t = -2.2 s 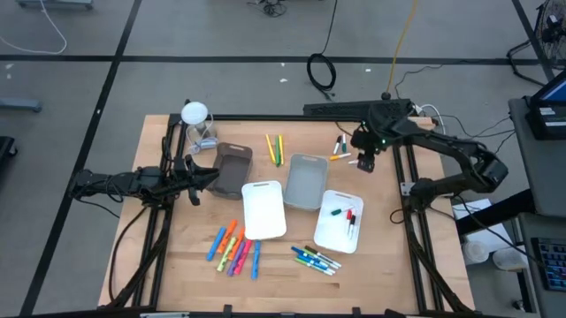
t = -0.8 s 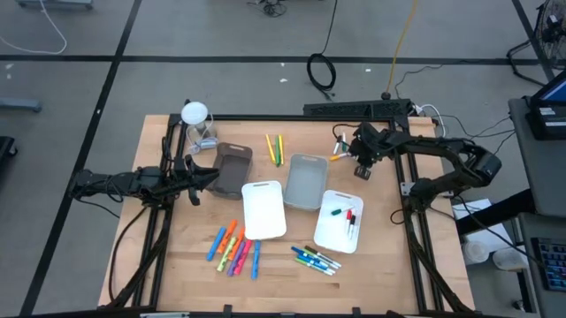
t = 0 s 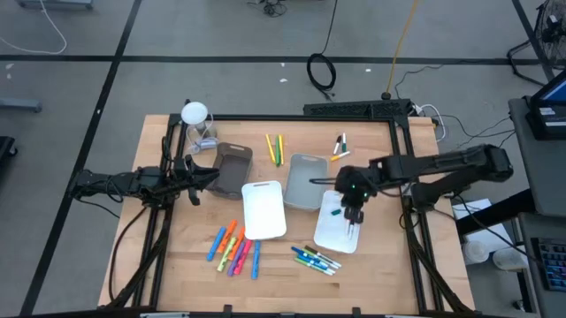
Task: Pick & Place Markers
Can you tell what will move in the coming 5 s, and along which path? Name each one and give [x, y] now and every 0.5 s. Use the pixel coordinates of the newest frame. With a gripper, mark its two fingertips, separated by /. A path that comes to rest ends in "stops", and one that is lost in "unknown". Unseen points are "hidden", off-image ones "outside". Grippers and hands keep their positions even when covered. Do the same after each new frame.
white marker with yellow cap: [341, 156] [341, 156] [341, 156] [341, 156] [341, 156] [342, 155] [342, 158] [338, 174] [337, 189] [338, 201] [340, 213]
robot's right gripper: [341, 205]/[342, 204] [339, 215]/[340, 209] [335, 186]/[336, 178] [338, 147]/[341, 138] [339, 159]/[340, 152] [343, 161]/[344, 156] [345, 159]/[345, 157] [338, 159]/[338, 158] [337, 205]/[337, 204] [339, 220]/[339, 219] [339, 220]/[339, 219]

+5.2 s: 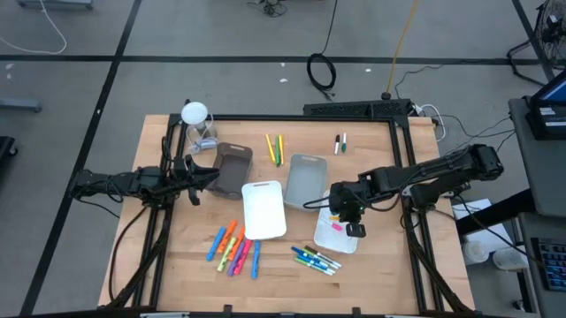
white marker with yellow cap: [341, 218] [338, 223] [335, 233] [334, 238] stops
white marker with green cap: [344, 143] [344, 143] [344, 143] [344, 143] hidden hidden [341, 140] [341, 140] [341, 140] [340, 147] [340, 155]
robot's right gripper: [339, 220]/[339, 219] [339, 222]/[338, 217] [333, 201]/[333, 194] [341, 140]/[344, 135] [342, 139]/[347, 136] [339, 142]/[347, 136] [344, 147]/[351, 141] [341, 143]/[347, 136] [341, 146]/[344, 141] [344, 146]/[345, 145] [342, 141]/[343, 140]

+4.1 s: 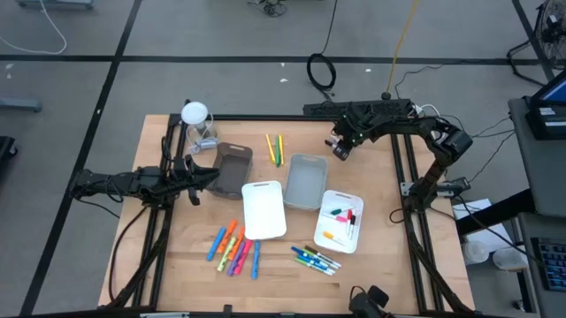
white marker with green cap: [341, 140] [340, 149] [340, 157] [337, 178] [334, 211] [333, 217] [332, 229] stops
robot's right gripper: [342, 146]/[345, 143] [344, 144]/[345, 143] [343, 144]/[343, 143] [341, 182]/[342, 181] [348, 216]/[348, 215] [347, 219]/[347, 217] [342, 215]/[343, 208] [332, 171]/[335, 164] [333, 151]/[338, 142] [332, 155]/[336, 148] [334, 151]/[337, 147]

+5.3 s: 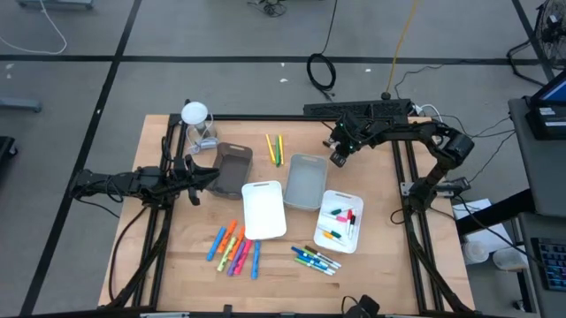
white marker with black cap: [332, 147] [331, 143] [329, 181] [338, 214] [339, 218] [338, 218] [338, 218] [337, 218] [335, 221] stops
robot's right gripper: [335, 149]/[335, 149] [335, 146]/[335, 146] [335, 181]/[335, 181] [348, 221]/[348, 220] [347, 221]/[347, 220] [347, 221]/[347, 220] [347, 221]/[347, 220] [344, 224]/[344, 217] [347, 224]/[345, 217] [368, 183]/[368, 174] [363, 184]/[364, 175]

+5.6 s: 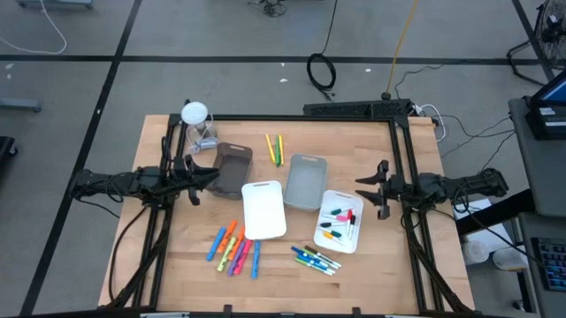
robot's left gripper: [219, 170]/[220, 174] [219, 170]/[220, 174] [215, 163]/[216, 167] [201, 142]/[203, 144] [215, 134]/[218, 136] [261, 119]/[267, 123] [266, 134]/[277, 139] [263, 138]/[275, 143] [259, 139]/[270, 144] [266, 142]/[267, 143] [282, 136]/[282, 136]

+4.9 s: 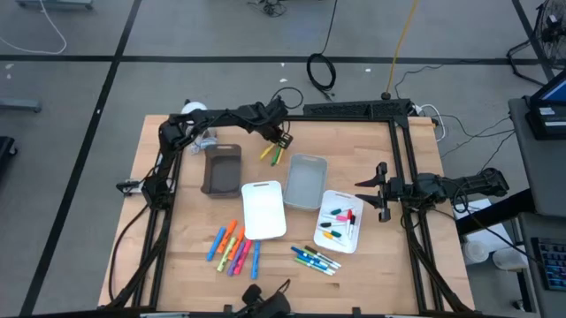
thin yellow marker: [270, 148] [270, 148] [270, 148] [270, 148] [270, 148] [269, 146] [253, 146] [230, 155] [218, 169] [216, 171] [215, 173]
robot's left gripper: [279, 138]/[280, 138] [273, 112]/[273, 112] [271, 128]/[278, 135] [267, 142]/[275, 149] [264, 149]/[270, 154] [266, 152]/[267, 153] [263, 141]/[265, 142] [217, 154]/[219, 155] [223, 171]/[225, 172] [213, 171]/[222, 175] [243, 151]/[251, 157]

